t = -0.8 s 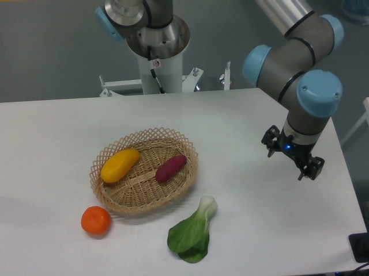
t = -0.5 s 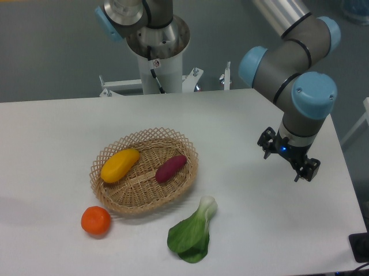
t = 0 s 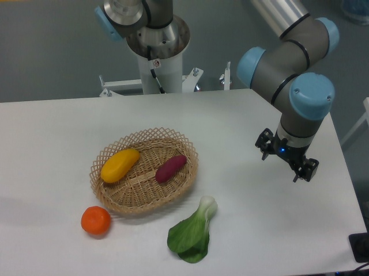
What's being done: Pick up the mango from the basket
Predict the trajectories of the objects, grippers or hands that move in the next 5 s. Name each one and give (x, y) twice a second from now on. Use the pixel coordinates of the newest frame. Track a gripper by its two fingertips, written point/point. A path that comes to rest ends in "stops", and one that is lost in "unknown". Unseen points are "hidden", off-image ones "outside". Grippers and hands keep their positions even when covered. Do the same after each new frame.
yellow mango: (120, 166) (120, 166) (120, 166) (120, 166) (120, 166) (120, 166) (120, 166) (120, 166) (120, 166) (121, 166) (130, 168)
gripper: (295, 178)/(266, 158) (288, 180)/(257, 163) (244, 177)/(216, 159) (197, 181)/(172, 160) (153, 178)/(130, 157) (139, 172)/(114, 153) (133, 178)/(107, 162) (128, 178)/(102, 161) (127, 178)/(102, 162) (126, 177)/(107, 165) (119, 175)/(113, 171)

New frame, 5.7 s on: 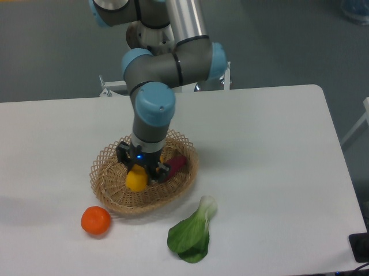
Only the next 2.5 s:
yellow mango: (144, 172) (184, 177) (225, 174) (254, 172) (269, 169) (280, 166)
gripper: (143, 179)/(136, 176) (181, 186)/(174, 183) (227, 180)/(218, 177) (257, 181)/(247, 177) (271, 178)/(262, 173) (281, 174)/(271, 168)

